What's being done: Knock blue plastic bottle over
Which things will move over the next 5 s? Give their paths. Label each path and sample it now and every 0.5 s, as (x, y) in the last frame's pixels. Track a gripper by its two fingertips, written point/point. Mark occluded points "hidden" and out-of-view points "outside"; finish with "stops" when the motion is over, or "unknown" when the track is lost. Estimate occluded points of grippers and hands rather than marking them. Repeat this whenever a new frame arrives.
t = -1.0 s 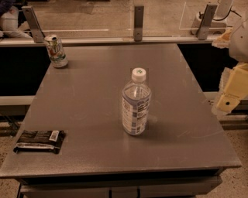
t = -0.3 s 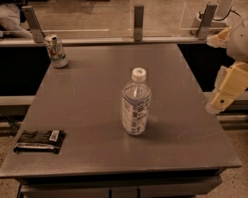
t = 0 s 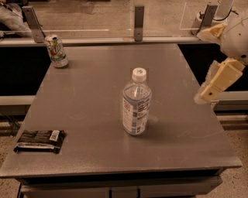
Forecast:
clear plastic bottle with blue label: (136, 104) (136, 104) (136, 104) (136, 104) (136, 104) (136, 104) (136, 104) (136, 104) (136, 104) (135, 104) (131, 101)
robot gripper with yellow fingers: (198, 101)/(199, 35) (178, 102)/(179, 34) (167, 122)/(164, 51) (163, 129)/(160, 56) (159, 136)/(156, 61) (152, 137)/(157, 69) (143, 139)/(157, 81) (139, 139)/(151, 81) (127, 139)/(136, 80) (121, 129)/(129, 88) (117, 118)/(121, 96)

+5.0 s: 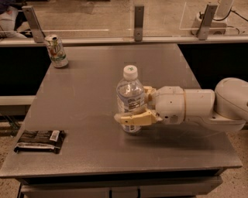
clear plastic bottle with blue label: (131, 101) (126, 80) (121, 59) (117, 46) (113, 48) (110, 60) (114, 75) (119, 84) (128, 92) (127, 98) (127, 98)
robot gripper with yellow fingers: (117, 118)/(121, 96) (116, 99)/(118, 79) (115, 80)/(114, 63) (113, 68)/(110, 53) (109, 71)/(107, 55) (111, 79)/(110, 63) (116, 90)/(117, 75) (122, 100)/(122, 84) (131, 109)/(131, 93) (136, 122)/(138, 87) (136, 122)/(139, 85)

